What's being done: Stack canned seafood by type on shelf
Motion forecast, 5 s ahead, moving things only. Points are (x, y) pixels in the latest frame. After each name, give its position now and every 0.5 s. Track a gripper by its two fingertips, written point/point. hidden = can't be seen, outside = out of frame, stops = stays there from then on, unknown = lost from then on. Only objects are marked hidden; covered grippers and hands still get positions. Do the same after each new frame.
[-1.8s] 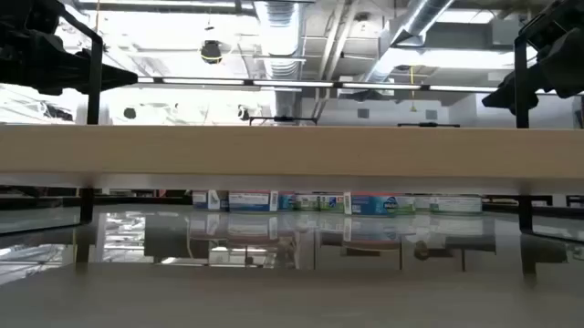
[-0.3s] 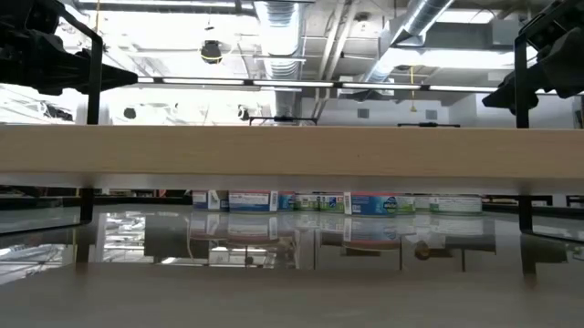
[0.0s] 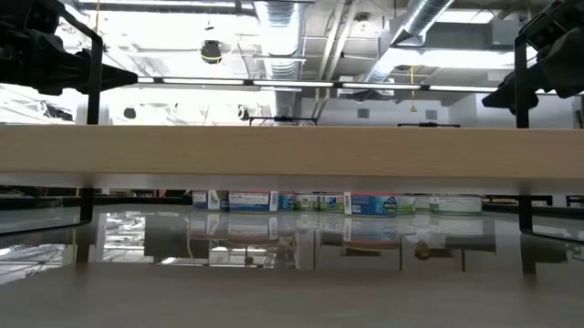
left gripper: (138, 77)/(138, 80) (138, 77)/(138, 80) (139, 69)/(123, 81) (130, 68)/(105, 57) (124, 68)/(93, 39) (129, 66)/(104, 39) (137, 57)/(122, 30) (151, 51)/(146, 26) (184, 70)/(188, 57) (203, 128)/(207, 121) (206, 162)/(198, 161)
right gripper: (482, 99)/(483, 104) (482, 99)/(483, 104) (482, 99)/(483, 104) (478, 90)/(480, 94) (474, 68)/(476, 72) (461, 15)/(463, 22) (426, 30)/(425, 47) (392, 34)/(391, 59) (370, 4)/(375, 28) (367, 10)/(373, 32) (367, 12)/(373, 33)

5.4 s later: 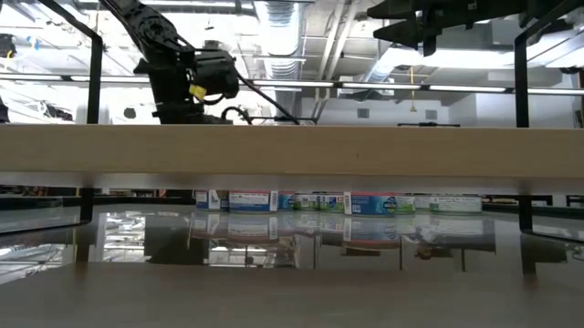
blue can with pink stripe and gold lid: (220, 197) (224, 197) (209, 193) (182, 184) (183, 184) (191, 184) (193, 184) (192, 184) (214, 139) (230, 94) (193, 89)
left gripper: (208, 189)/(191, 193) (215, 197)/(198, 200) (202, 194)/(182, 197) (178, 190)/(155, 193) (181, 166)/(171, 165) (195, 163)/(190, 160) (196, 173)/(191, 171) (194, 182)/(186, 180) (214, 138)/(208, 133) (230, 94)/(223, 80) (202, 102)/(188, 64)
right gripper: (367, 13)/(372, 34) (367, 13)/(372, 34) (367, 13)/(372, 34) (367, 12)/(372, 34) (367, 10)/(371, 33) (368, 10)/(370, 32) (369, 11)/(370, 33) (369, 11)/(370, 33) (375, 6)/(375, 29) (382, 2)/(381, 25) outside

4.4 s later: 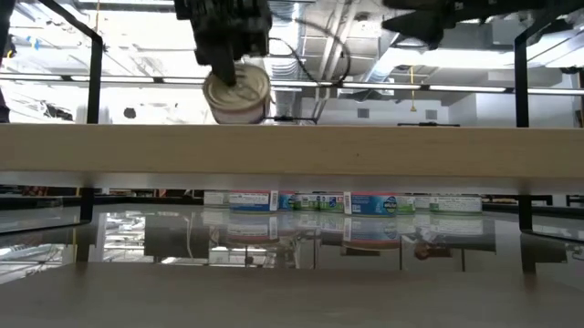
blue can with pink stripe and gold lid: (237, 95) (201, 90) (164, 86) (142, 87) (169, 107) (173, 115) stops
left gripper: (235, 93)/(230, 84) (207, 100)/(195, 67) (179, 108)/(160, 50) (163, 117)/(139, 44) (196, 125)/(164, 72) (224, 109)/(166, 79) (243, 141)/(209, 124) (254, 168)/(235, 161) (247, 171)/(230, 168) (216, 165)/(194, 163) (200, 187)/(168, 187)

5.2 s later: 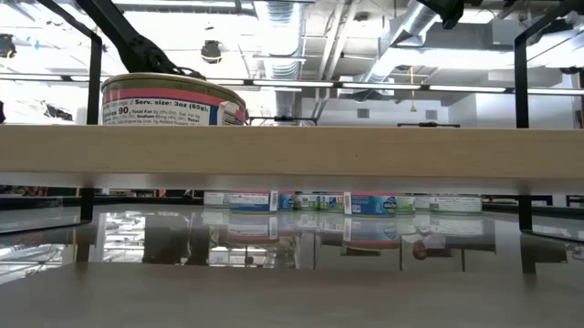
green and white tuna can: (224, 196) (224, 196) (215, 187) (220, 186) (224, 186) (227, 186) (226, 186) (225, 186) (227, 161) (246, 106) (295, 82)
left gripper: (203, 196)/(169, 197) (205, 200)/(177, 200) (217, 197)/(195, 198) (219, 187)/(199, 186) (220, 176)/(204, 175) (226, 172)/(211, 169) (232, 177)/(219, 175) (231, 184)/(220, 183) (232, 163)/(223, 160) (247, 108)/(240, 97) (288, 92)/(290, 67)

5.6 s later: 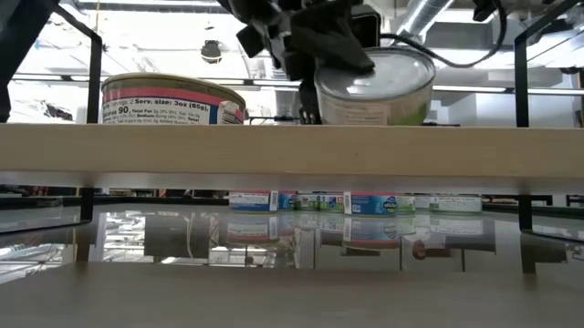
green and white tuna can: (375, 92) (381, 102) (382, 110) (381, 118) (379, 126) stops
blue can with pink stripe and white panel: (255, 198) (255, 198) (255, 198) (255, 198) (255, 198) (255, 198) (255, 198) (255, 198) (255, 198) (181, 198) (181, 198)
left gripper: (351, 118)/(370, 69) (342, 125)/(373, 60) (323, 133)/(348, 77) (300, 142)/(304, 110) (276, 151)/(261, 144) (262, 177)/(244, 177) (261, 185)/(244, 186) (270, 180)/(262, 184) (269, 186)/(262, 189) (209, 193)/(199, 195) (219, 107)/(212, 102)

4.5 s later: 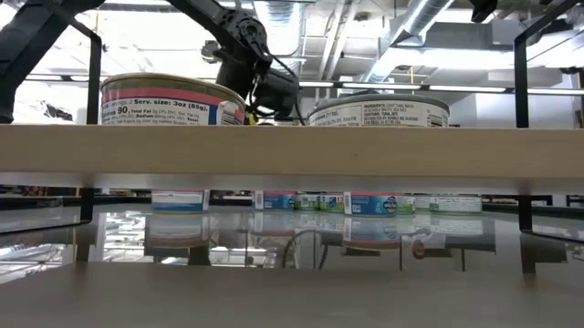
blue can with pink stripe and white panel: (181, 198) (181, 198) (181, 198) (181, 198) (181, 198) (176, 198) (166, 197) (183, 196) (193, 196) (188, 196) (178, 196)
left gripper: (209, 193)/(199, 195) (219, 107)/(212, 102) (194, 133)/(183, 130) (168, 160)/(155, 158) (159, 191)/(147, 192) (160, 196)/(145, 199) (154, 196)/(140, 199) (166, 197)/(154, 200) (172, 196)/(162, 198) (168, 192)/(157, 194) (163, 191)/(149, 192)

